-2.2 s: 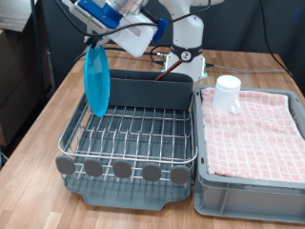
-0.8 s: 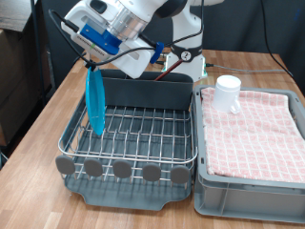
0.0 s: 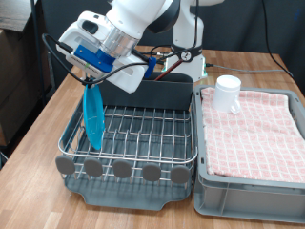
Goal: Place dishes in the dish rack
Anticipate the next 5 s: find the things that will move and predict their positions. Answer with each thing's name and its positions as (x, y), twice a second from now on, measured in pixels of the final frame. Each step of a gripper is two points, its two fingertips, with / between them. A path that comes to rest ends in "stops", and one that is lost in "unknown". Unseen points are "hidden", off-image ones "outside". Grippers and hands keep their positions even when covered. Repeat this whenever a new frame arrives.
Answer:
blue plate: (94, 115) (91, 117) (89, 119) stops
gripper: (86, 86)/(86, 87) (79, 85)/(94, 93) (78, 84)/(108, 95) (77, 74)/(111, 84) (76, 55)/(111, 66) (93, 55)/(128, 63) (131, 50)/(165, 55) (148, 47)/(180, 50) (179, 43)/(211, 44) (214, 37)/(246, 36) (228, 33)/(259, 32)

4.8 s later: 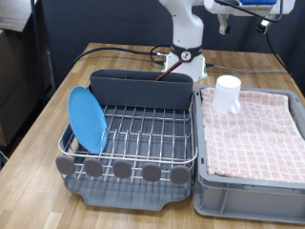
gripper: (226, 33)/(256, 33) (232, 37)/(262, 34) (236, 57)/(263, 53) (240, 68)/(264, 62) (257, 77)/(278, 72) (256, 89)/(277, 83) (245, 101)/(267, 94) (233, 104)/(256, 98) (226, 107)/(249, 101) (225, 109)/(248, 102) (226, 109)/(247, 104)

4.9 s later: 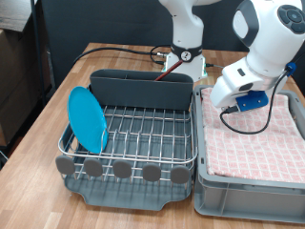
white mug: (227, 94) (227, 94) (228, 91) (230, 82) (231, 79) (229, 78) (217, 79) (205, 89) (200, 100) (201, 113) (194, 123)
gripper: (226, 109)/(247, 104) (233, 107)/(240, 106) (237, 105)/(239, 104) (241, 94)/(243, 93) (242, 89)/(245, 88) (239, 88)/(242, 88) (225, 88)/(228, 88) (209, 100)/(212, 100) (207, 108)/(211, 108) (209, 120)/(213, 120) (202, 130)/(206, 131)

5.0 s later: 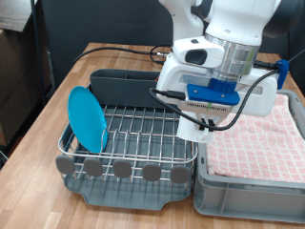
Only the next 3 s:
white mug: (194, 123) (190, 140) (186, 158) (182, 170) (179, 178) (179, 186) (180, 186)
gripper: (202, 130)/(206, 131) (192, 148)/(196, 149) (190, 168)/(194, 169) (187, 181)/(191, 181) (180, 184)/(184, 184) (174, 185)/(190, 185) (178, 176)/(215, 174)

